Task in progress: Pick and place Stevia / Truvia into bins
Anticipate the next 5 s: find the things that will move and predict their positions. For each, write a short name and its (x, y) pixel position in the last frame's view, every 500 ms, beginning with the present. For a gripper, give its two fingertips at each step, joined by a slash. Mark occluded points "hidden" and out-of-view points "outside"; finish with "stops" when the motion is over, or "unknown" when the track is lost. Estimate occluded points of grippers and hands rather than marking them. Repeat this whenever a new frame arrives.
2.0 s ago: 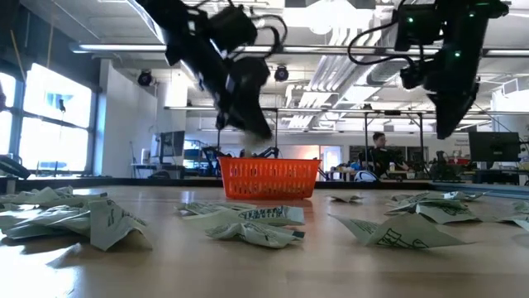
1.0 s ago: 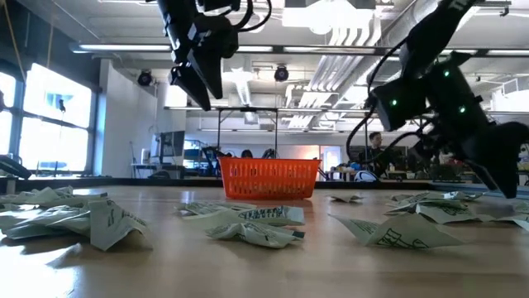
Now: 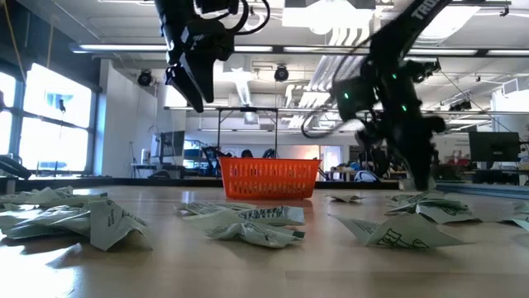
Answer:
green sweetener packet: (417, 185) (294, 83) hidden hidden hidden hidden hidden hidden hidden hidden hidden
green sweetener packet: (60, 192) (60, 192) (60, 192) (60, 192) (93, 184) (150, 170) (232, 98) hidden hidden hidden hidden
robot's left gripper: (200, 113)/(210, 103) (172, 115)/(181, 114) (127, 125)/(133, 121) (43, 171)/(74, 164) (35, 200)/(53, 204) (137, 175)/(139, 175) (233, 101)/(233, 100) (245, 150)/(257, 138) (185, 128)/(196, 109) stops
robot's right gripper: (423, 187)/(423, 187) (296, 95)/(296, 97) (286, 117)/(289, 126) (285, 114)/(291, 121) (293, 121)/(300, 125) (312, 113)/(318, 115) (348, 90)/(355, 90) (407, 136)/(413, 135) (430, 186)/(427, 182) (443, 207)/(436, 202) (343, 138)/(343, 138)

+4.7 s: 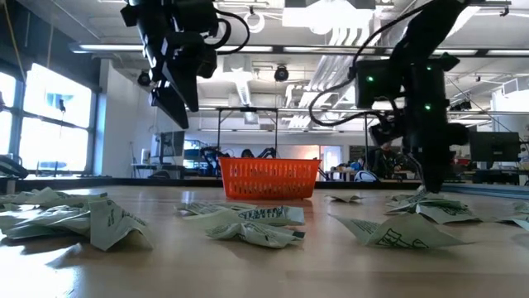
green sweetener packet: (18, 199) (18, 199) (18, 199) (18, 199) (18, 199) (18, 199) (18, 199) (18, 199) (18, 199) (18, 195) (57, 171)
robot's left gripper: (185, 128)/(196, 112) (194, 126)/(204, 109) (200, 124)/(211, 106) (211, 120)/(223, 100) (152, 119)/(163, 113) (35, 145)/(68, 151) outside/(32, 163) outside/(25, 191) outside/(62, 188) outside/(44, 208) (86, 191)/(88, 191)
robot's right gripper: (427, 198)/(426, 198) (307, 119)/(307, 119) (292, 130)/(296, 137) (333, 134)/(337, 140) (348, 147)/(352, 152) (338, 144)/(342, 150) (330, 143)/(336, 148) (328, 142)/(333, 147) (327, 142)/(332, 147) (327, 142)/(332, 147) (338, 146)/(343, 149)

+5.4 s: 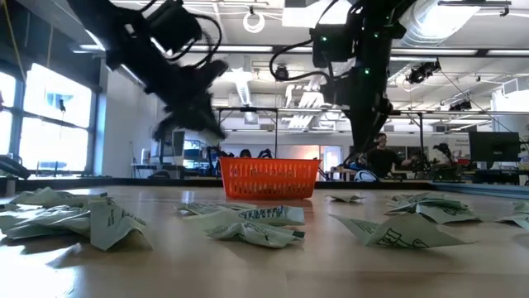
green sweetener packet: (210, 137) (237, 142) hidden hidden hidden hidden hidden hidden hidden hidden hidden
green sweetener packet: (64, 196) (64, 196) (64, 196) (64, 196) (64, 196) (64, 196) (64, 196) (64, 196) (64, 196) (64, 196) (115, 182)
green sweetener packet: (405, 200) (405, 200) (405, 200) (405, 200) (398, 201) (388, 201) stops
robot's left gripper: (229, 138)/(229, 137) (255, 147)/(257, 145) (258, 140)/(270, 124) (167, 161)/(178, 157) (160, 159)/(169, 157) (151, 160)/(160, 158) (129, 142)/(137, 140) (70, 146)/(79, 135) (79, 166)/(88, 159) (68, 205)/(74, 208) (130, 156)/(131, 156)
robot's right gripper: (358, 152)/(365, 151) (355, 152)/(362, 151) (355, 151)/(362, 152) (445, 177)/(424, 182) (406, 199)/(390, 196) (419, 211)/(418, 210) (292, 124)/(292, 124) (268, 127)/(271, 134) (314, 148)/(318, 154) (320, 155)/(323, 156) (320, 140)/(323, 143)

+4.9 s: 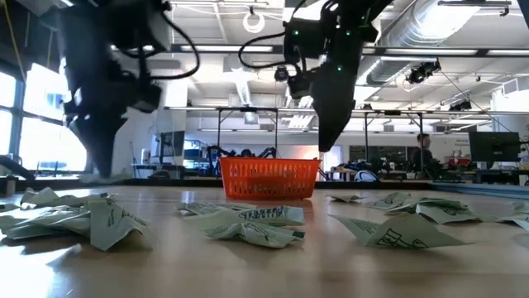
orange plastic basket: (269, 178) (269, 178) (269, 178) (269, 178) (273, 178) (277, 178) stops
green sweetener packet: (104, 178) (159, 196) (159, 196) (159, 196) (198, 174) (237, 153) (277, 131) hidden hidden hidden hidden
green sweetener packet: (524, 207) (524, 207) (524, 207) (524, 207) (524, 207) (524, 207) (524, 207) (524, 207) (524, 207) (492, 192) (438, 168)
robot's left gripper: (111, 173)/(112, 173) (199, 121)/(200, 120) (172, 143)/(174, 138) (148, 183)/(153, 183) (161, 203)/(162, 206) (236, 130)/(236, 130) (279, 135)/(280, 135) (220, 142)/(226, 140) (158, 150)/(162, 151) (162, 157)/(163, 158) (164, 158)/(169, 159)
robot's right gripper: (321, 149)/(324, 151) (337, 102)/(344, 104) (351, 97)/(356, 99) (347, 98)/(352, 100) (348, 99)/(353, 101) (347, 99)/(353, 100) (352, 99)/(357, 99) (377, 93)/(372, 97) (507, 152)/(498, 158) (526, 203)/outside outside

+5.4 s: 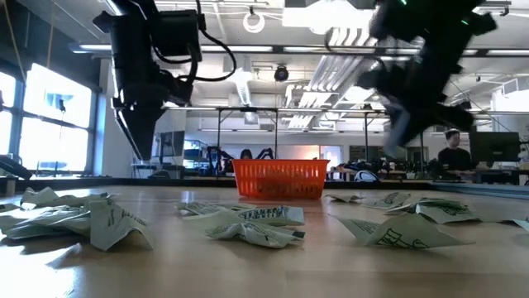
green sweetener packet: (102, 197) (102, 197) (102, 197) (106, 196) (113, 195) (121, 194) (117, 189) (154, 156) (215, 112) hidden hidden
robot's left gripper: (143, 157)/(148, 158) (116, 142)/(130, 137) (79, 164)/(101, 156) (72, 204)/(91, 206) (180, 167)/(181, 167) (129, 154)/(118, 156) (138, 189)/(114, 195) (131, 184)/(130, 184) (285, 93)/(285, 92) (244, 137)/(247, 130) (159, 106)/(165, 100)
robot's right gripper: (385, 154)/(386, 155) (292, 130)/(298, 137) (324, 128)/(337, 130) (340, 132)/(354, 127) (349, 120)/(364, 114) (359, 104)/(374, 100) (357, 103)/(371, 100) (356, 103)/(371, 99) (391, 105)/(402, 97) (390, 103)/(398, 102) (422, 163)/(389, 160)

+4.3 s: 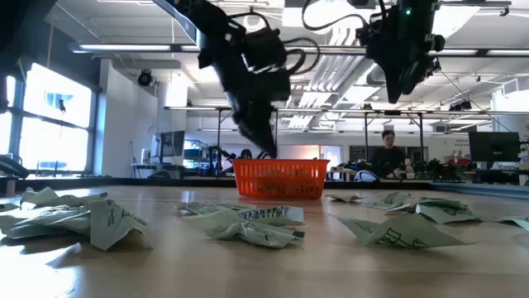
green sweetener packet: (388, 201) (388, 201) (387, 201) (373, 185) (310, 128) (272, 152) hidden hidden hidden hidden hidden
green sweetener packet: (35, 196) (35, 196) (35, 196) (35, 196) (35, 196) (35, 196) (39, 195) (62, 192) (84, 188) (138, 175) (238, 148)
robot's left gripper: (273, 157)/(274, 155) (188, 105)/(191, 99) (128, 113)/(137, 108) (128, 111)/(136, 105) (129, 111)/(137, 105) (110, 119)/(119, 111) (76, 137)/(79, 123) (56, 168)/(13, 169) (49, 202)/(1, 210) (140, 184)/(138, 185) (279, 105)/(279, 105)
robot's right gripper: (394, 102)/(406, 95) (430, 147)/(412, 146) (422, 201)/(391, 189) (413, 220)/(402, 217) (314, 105)/(314, 105) (288, 147)/(291, 152) (307, 115)/(314, 115) (331, 127)/(336, 127) (334, 132)/(338, 131) (342, 124)/(345, 122) (383, 103)/(388, 102)

